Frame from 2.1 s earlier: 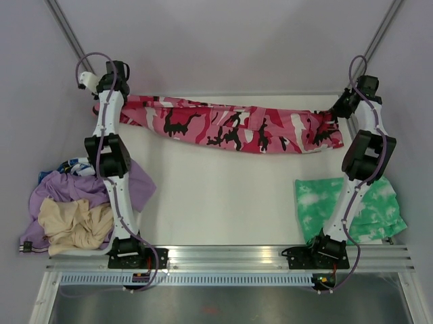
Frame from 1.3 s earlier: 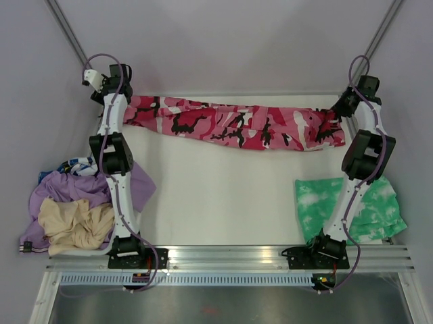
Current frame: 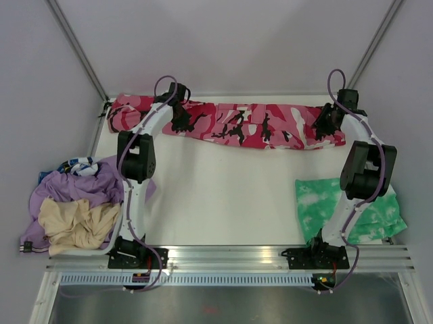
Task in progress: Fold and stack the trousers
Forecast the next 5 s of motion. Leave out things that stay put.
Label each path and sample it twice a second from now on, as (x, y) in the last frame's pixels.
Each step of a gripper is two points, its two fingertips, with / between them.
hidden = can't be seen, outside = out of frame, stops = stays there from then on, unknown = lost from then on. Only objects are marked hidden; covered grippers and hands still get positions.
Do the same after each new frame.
pink camouflage trousers: (229, 123) (229, 123) (229, 123) (227, 129) (225, 133) stops
robot's left gripper: (187, 126)/(187, 126) (166, 123)/(166, 123) (158, 128)/(158, 128) (153, 145)/(153, 145) (150, 151)/(152, 149) (131, 161)/(134, 152) (126, 153)/(128, 142) (122, 149)/(122, 149) (118, 148)/(123, 131) (125, 159)/(127, 153) (116, 140)/(116, 140)
robot's right gripper: (311, 127)/(316, 130) (307, 133)/(311, 136) (309, 132)/(314, 135) (311, 145)/(314, 147) stops

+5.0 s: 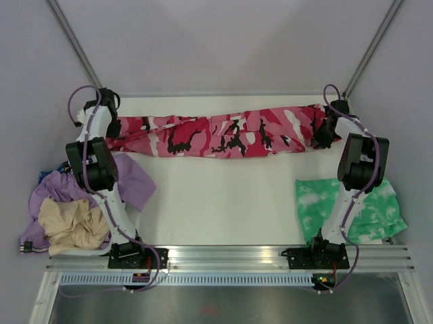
robot's left gripper: (116, 140)/(116, 140) (112, 133)/(113, 128) (125, 159)/(130, 146) (116, 160)/(117, 149) (113, 151)/(113, 151) (106, 131)/(106, 131) (107, 146)/(112, 130) (111, 144)/(111, 144) (105, 120)/(105, 120) (109, 145)/(112, 127) (119, 150)/(120, 136)

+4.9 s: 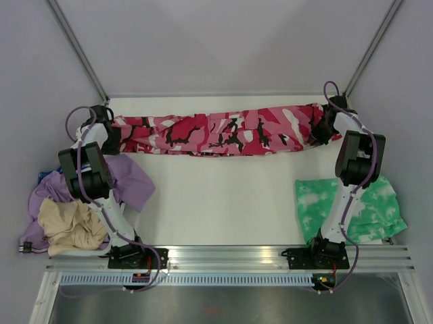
pink camouflage trousers: (225, 132) (225, 132) (225, 132) (224, 133) (215, 136) (218, 135) (218, 134) (214, 136) stops
robot's left gripper: (118, 153)/(119, 139) (120, 146)/(120, 134) (118, 137)/(118, 137) (103, 135)/(103, 135) (90, 123)/(90, 123) (106, 134)/(106, 134) (106, 126)/(109, 120) (101, 131)/(111, 115) (145, 133)/(155, 116) (155, 149)/(160, 134) (152, 143)/(155, 129)
robot's right gripper: (308, 142)/(311, 144) (308, 142)/(311, 144) (308, 142)/(311, 144) (308, 142)/(310, 144) (307, 141)/(309, 143) (307, 141)/(309, 143) (305, 137)/(308, 139) (296, 116)/(308, 124) (280, 104)/(293, 109) (280, 109)/(294, 113) (281, 112)/(295, 117)

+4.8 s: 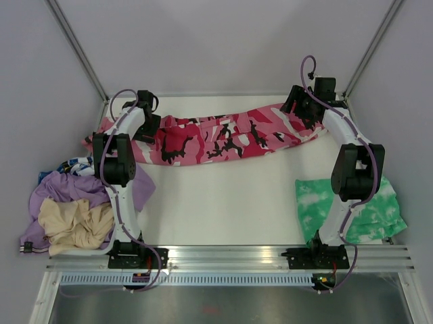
pink camouflage trousers: (213, 136) (213, 135) (213, 132) (216, 130) (222, 132) (227, 133) stops
robot's left gripper: (153, 143)/(157, 128) (154, 138)/(155, 137) (152, 113)/(152, 113) (155, 125)/(160, 117) (126, 121)/(133, 105) (102, 152)/(106, 136) (103, 142)/(108, 128) (108, 132)/(108, 132) (99, 132)/(99, 132) (103, 131)/(112, 120) (109, 128)/(109, 128)
robot's right gripper: (281, 110)/(295, 114) (289, 116)/(304, 122) (314, 115)/(329, 123) (319, 126)/(331, 133) (325, 135)/(335, 142) (330, 141)/(338, 147) stops

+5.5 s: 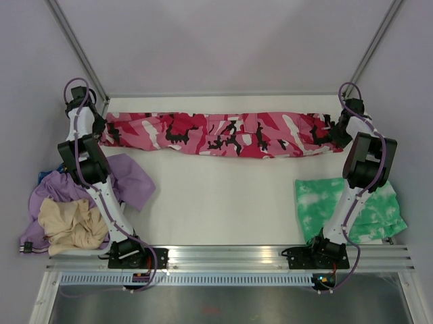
robot's left gripper: (101, 133)/(101, 133) (98, 115)/(98, 115) (99, 134)/(109, 124) (102, 137)/(108, 127) (131, 111)/(131, 111) (141, 120)/(141, 120) (143, 112)/(143, 112) (119, 102)/(119, 102) (116, 126)/(116, 126) (119, 125)/(120, 123) (135, 111)/(143, 102)
robot's right gripper: (331, 141)/(337, 147) (330, 141)/(337, 147) (330, 141)/(336, 146) (329, 140)/(336, 146) (323, 123)/(336, 132) (278, 113)/(290, 118) (270, 116)/(280, 121) (271, 117)/(281, 123) (280, 116)/(291, 123) (319, 110)/(335, 122) (330, 135)/(346, 147)

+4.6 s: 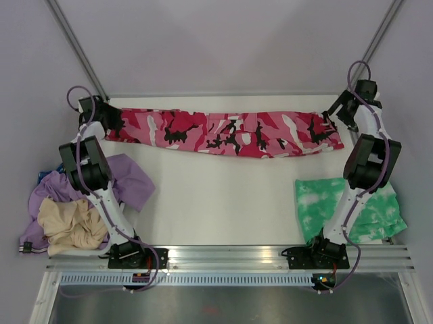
pink camouflage trousers: (227, 132) (227, 132) (227, 132) (227, 132) (228, 132) (232, 132) (242, 131) (248, 132) stops
robot's left gripper: (120, 120)/(123, 111) (133, 121)/(141, 110) (110, 151)/(114, 135) (106, 141)/(109, 127) (108, 134)/(108, 133) (107, 113)/(107, 113) (161, 87)/(161, 87) (218, 114)/(218, 114) (205, 104)/(205, 104) (207, 140)/(222, 138) (183, 117)/(200, 111)
robot's right gripper: (330, 115)/(347, 127) (327, 138)/(344, 150) (318, 118)/(337, 127) (320, 114)/(339, 124) (321, 109)/(340, 120) (294, 107)/(312, 115) (293, 108)/(311, 116) (307, 114)/(323, 126) (288, 114)/(303, 124) (280, 117)/(295, 127) (224, 109)/(238, 116)

